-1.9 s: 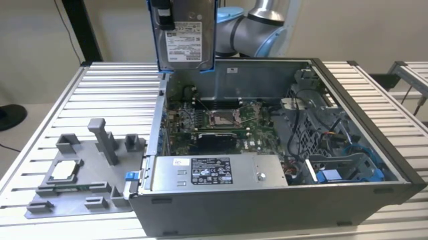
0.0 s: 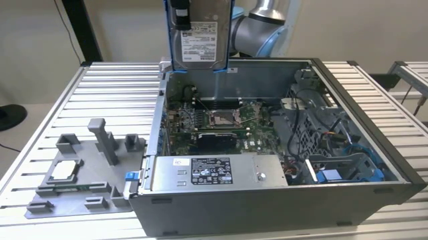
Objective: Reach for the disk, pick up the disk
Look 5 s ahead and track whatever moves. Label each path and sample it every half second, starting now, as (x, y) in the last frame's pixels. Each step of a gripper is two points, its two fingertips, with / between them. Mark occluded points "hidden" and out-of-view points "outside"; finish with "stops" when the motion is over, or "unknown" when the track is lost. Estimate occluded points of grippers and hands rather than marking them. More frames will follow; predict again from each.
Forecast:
hard disk in blue caddy: (199, 29) (205, 29) (211, 29) (217, 29) (224, 29) (232, 29) (239, 29) (245, 29) (251, 29) (256, 29) (262, 29)
black robot gripper: (183, 29)/(184, 25) (190, 29)/(190, 25) (196, 29)/(196, 25) (202, 29)/(202, 25) (210, 29)/(209, 25) (218, 29)/(217, 25) (225, 29)/(224, 25) (231, 29)/(230, 25) (237, 29)/(236, 25) (243, 29)/(241, 25) (248, 29)/(247, 25)

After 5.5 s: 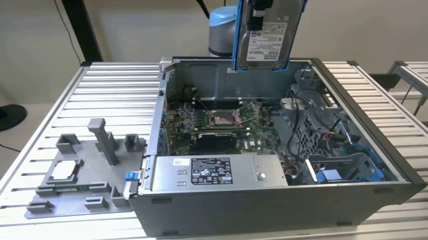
hard disk in blue caddy: (267, 29) (273, 29) (278, 29) (283, 29) (287, 29) (292, 29) (296, 29) (301, 29) (304, 31) (306, 33) (309, 36)
black robot gripper: (254, 29)/(252, 25) (260, 29)/(258, 25) (266, 29)/(263, 25) (271, 29)/(269, 25) (276, 29)/(273, 25) (281, 30)/(278, 26) (285, 30)/(282, 26) (290, 30)/(286, 26) (293, 32)/(290, 27) (295, 34)/(292, 30) (298, 37)/(294, 32)

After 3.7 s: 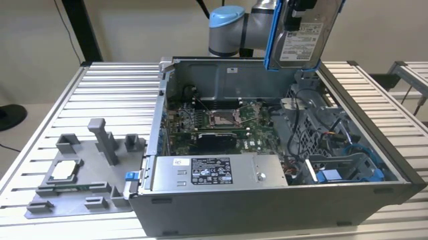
hard disk in blue caddy: (302, 29) (305, 32) (307, 34) (310, 37) (312, 39) (315, 42) (318, 45) (320, 47) (323, 49) (329, 52) (341, 56)
black robot gripper: (292, 30)/(288, 26) (294, 33)/(291, 28) (296, 35)/(293, 31) (299, 38)/(295, 33) (301, 41)/(298, 36) (303, 43)/(300, 38) (306, 46)/(303, 40) (308, 48)/(305, 42) (311, 51)/(308, 45) (318, 55)/(315, 49) (330, 60)/(326, 54)

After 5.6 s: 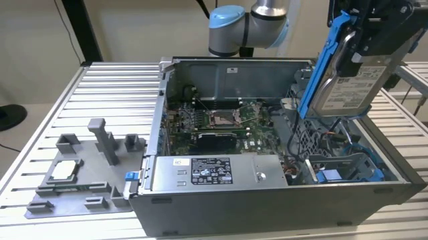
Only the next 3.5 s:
hard disk in blue caddy: (357, 69) (363, 75) (371, 80) (379, 83) (387, 87) (396, 92) (402, 96) (405, 98)
black robot gripper: (346, 75)/(340, 68) (352, 82)/(346, 75) (360, 87)/(354, 79) (369, 91)/(362, 83) (377, 95)/(370, 87) (385, 100)/(377, 91) (391, 105)/(383, 95) (395, 107)/(386, 98)

